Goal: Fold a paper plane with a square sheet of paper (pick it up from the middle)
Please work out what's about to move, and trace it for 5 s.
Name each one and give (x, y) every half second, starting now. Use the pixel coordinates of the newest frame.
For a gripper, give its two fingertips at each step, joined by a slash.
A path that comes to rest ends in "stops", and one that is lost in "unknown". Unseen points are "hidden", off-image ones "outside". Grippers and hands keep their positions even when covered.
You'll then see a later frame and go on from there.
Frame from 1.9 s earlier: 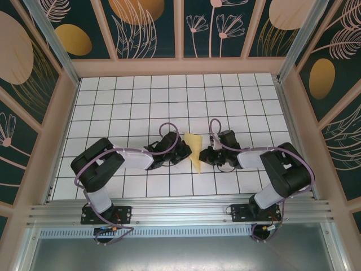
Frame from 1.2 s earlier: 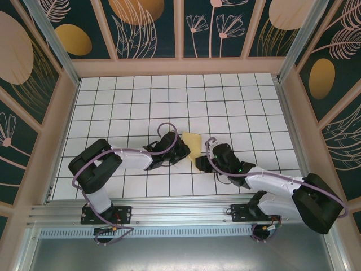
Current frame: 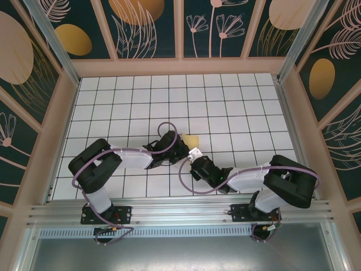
robot's left gripper: (188, 151)/(189, 151) (179, 149)/(187, 144) (169, 149)/(177, 144) (175, 152)/(183, 147) (182, 150)/(191, 145) (183, 151)/(187, 149) (184, 151)/(187, 149) (185, 151)/(186, 151) (185, 151)/(186, 150) (182, 150)/(186, 147) (173, 144)/(179, 140)
robot's right gripper: (194, 161)/(195, 161) (191, 161)/(192, 161) (191, 163)/(192, 163) (194, 164)/(194, 164) (194, 163)/(195, 163) (195, 165)/(195, 164) (191, 165)/(194, 163) (188, 162)/(193, 160) (185, 160)/(189, 158) (190, 161)/(190, 161) (195, 160)/(196, 160)

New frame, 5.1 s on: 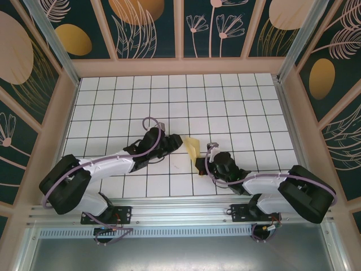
robot's left gripper: (174, 144)/(181, 140) (186, 148)/(191, 145) (193, 150)/(199, 147) (192, 150)/(198, 147) (195, 151)/(200, 148) (196, 150)/(201, 147) (197, 149)/(202, 146) (196, 148)/(202, 145) (192, 148)/(198, 145) (192, 151)/(198, 148) (192, 152)/(198, 149)
robot's right gripper: (196, 159)/(196, 159) (196, 161)/(196, 161) (197, 161)/(197, 162) (198, 160)/(198, 160) (198, 161)/(198, 161) (199, 159)/(204, 160) (200, 162)/(204, 161) (198, 161)/(198, 161) (192, 164)/(193, 164) stops

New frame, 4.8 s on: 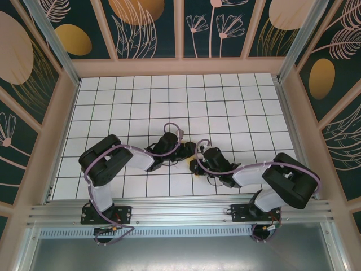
robot's right gripper: (190, 164)/(193, 164) (192, 163)/(193, 163) (195, 166)/(196, 166) (195, 166)/(198, 167) (198, 168)/(199, 168) (198, 166)/(203, 167) (201, 171)/(204, 171) (204, 170)/(204, 170) stops

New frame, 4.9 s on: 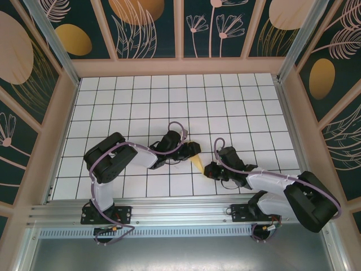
robot's right gripper: (204, 172)/(205, 172) (202, 165)/(204, 166) (200, 167)/(200, 167) (203, 169)/(204, 169) (206, 173)/(206, 173) (202, 169)/(202, 169) (204, 171)/(205, 172) (207, 175)/(208, 175) (206, 170)/(207, 170) (201, 163)/(201, 164) (201, 164)/(202, 165)

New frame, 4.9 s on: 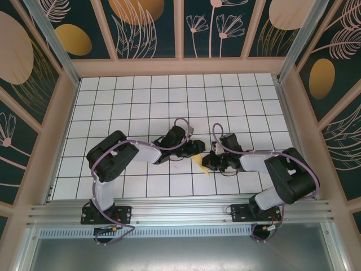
robot's left gripper: (199, 151)/(205, 148) (194, 147)/(200, 145) (197, 152)/(201, 149) (194, 150)/(200, 148) (190, 146)/(197, 143) (185, 140)/(192, 138) (178, 135)/(186, 133) (182, 139)/(188, 137) (189, 150)/(194, 148) stops
robot's right gripper: (202, 165)/(202, 165) (201, 164)/(202, 165) (201, 164)/(202, 165) (201, 164)/(202, 165) (201, 164)/(202, 164) (201, 164)/(202, 164) (201, 164)/(202, 164) (196, 163)/(197, 164) (195, 163)/(195, 163) (192, 161)/(192, 161) (191, 162)/(192, 162)

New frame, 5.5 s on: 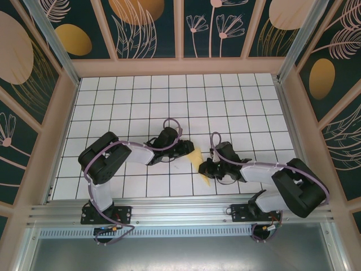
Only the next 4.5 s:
yellow folded paper: (197, 161) (196, 159) (195, 156) (196, 157) (197, 158) (197, 159) (197, 159) (194, 160) (191, 151) (190, 144)
robot's left gripper: (189, 150)/(193, 148) (188, 144)/(194, 142) (195, 155)/(198, 153) (194, 156)/(197, 154) (194, 156)/(197, 154) (188, 148)/(195, 146) (183, 151)/(191, 148) (184, 153)/(191, 150) (173, 148)/(181, 144) (158, 149)/(167, 144)
robot's right gripper: (198, 171)/(199, 172) (198, 169)/(199, 169) (196, 165)/(196, 165) (198, 170)/(199, 170) (203, 175)/(204, 175) (208, 162)/(210, 164) (205, 162)/(210, 164) (196, 166)/(200, 167) (194, 153)/(195, 153) (192, 148)/(195, 148)

